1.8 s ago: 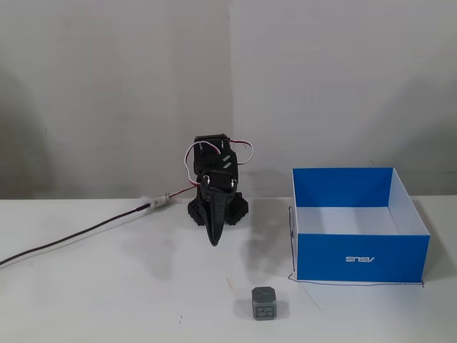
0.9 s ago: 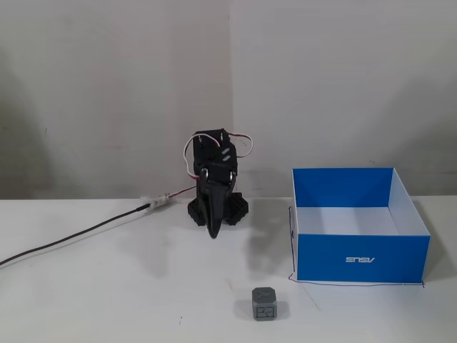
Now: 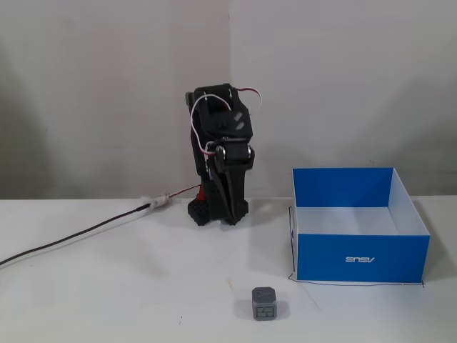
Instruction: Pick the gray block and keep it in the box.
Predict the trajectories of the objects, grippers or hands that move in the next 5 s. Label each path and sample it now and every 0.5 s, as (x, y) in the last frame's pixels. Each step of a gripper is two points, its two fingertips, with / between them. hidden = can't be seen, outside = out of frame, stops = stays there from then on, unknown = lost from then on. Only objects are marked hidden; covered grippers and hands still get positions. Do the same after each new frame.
gray block: (264, 303) (264, 303) (264, 303) (264, 303) (264, 303) (254, 290) (253, 265) (273, 222) (306, 189) (326, 179) hidden
gripper: (238, 221)/(238, 221) (247, 252)/(258, 256) (258, 272)/(287, 290) (247, 287)/(267, 313) (256, 293)/(276, 319) (252, 294)/(260, 305) (247, 269)/(254, 278) (269, 226)/(279, 228) (298, 196)/(311, 192) (333, 196)/(349, 191) (346, 203)/(389, 194)

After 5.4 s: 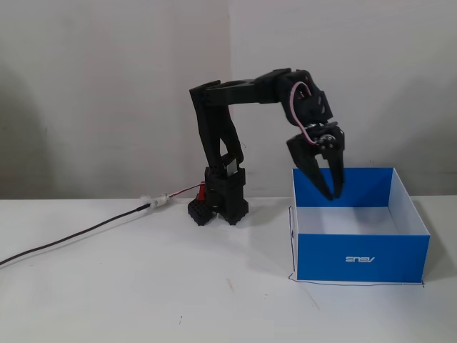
gripper: (332, 200)/(333, 200) (269, 212)/(269, 212) (247, 231)/(247, 231) (243, 237)/(243, 237) (213, 236)/(213, 236) (198, 235)/(198, 235) (196, 248)/(196, 248) stops

